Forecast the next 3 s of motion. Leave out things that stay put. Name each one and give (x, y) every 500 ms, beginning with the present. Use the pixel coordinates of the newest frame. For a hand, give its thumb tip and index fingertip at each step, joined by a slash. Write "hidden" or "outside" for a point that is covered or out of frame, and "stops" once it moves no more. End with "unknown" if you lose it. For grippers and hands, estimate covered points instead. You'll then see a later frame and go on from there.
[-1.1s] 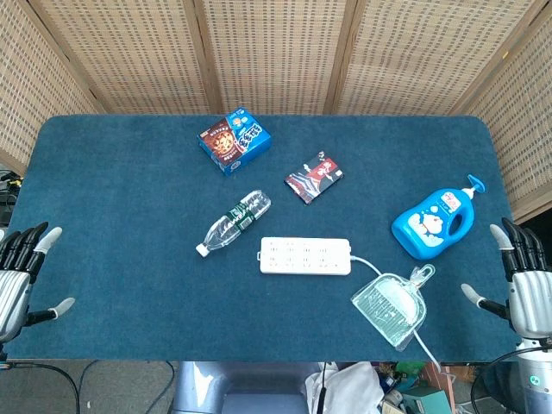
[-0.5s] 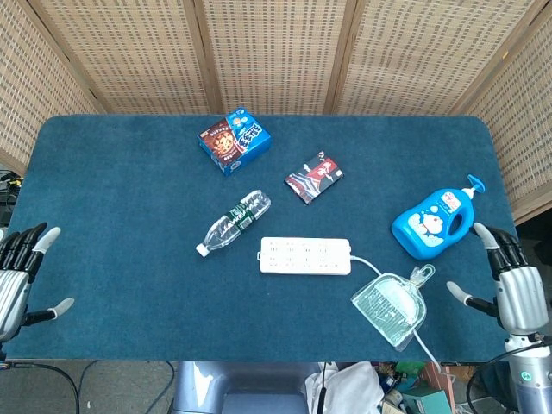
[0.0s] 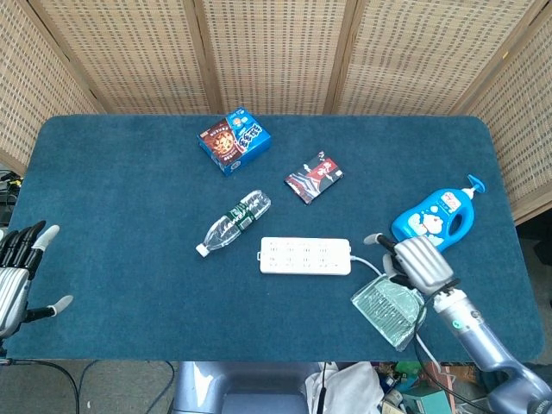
right robot hand: (386, 257)/(366, 241) (350, 267)/(336, 259) (347, 262)/(335, 253) (345, 263)/(335, 255) (343, 260)/(332, 252) (351, 254)/(340, 232) (368, 253)/(361, 209)

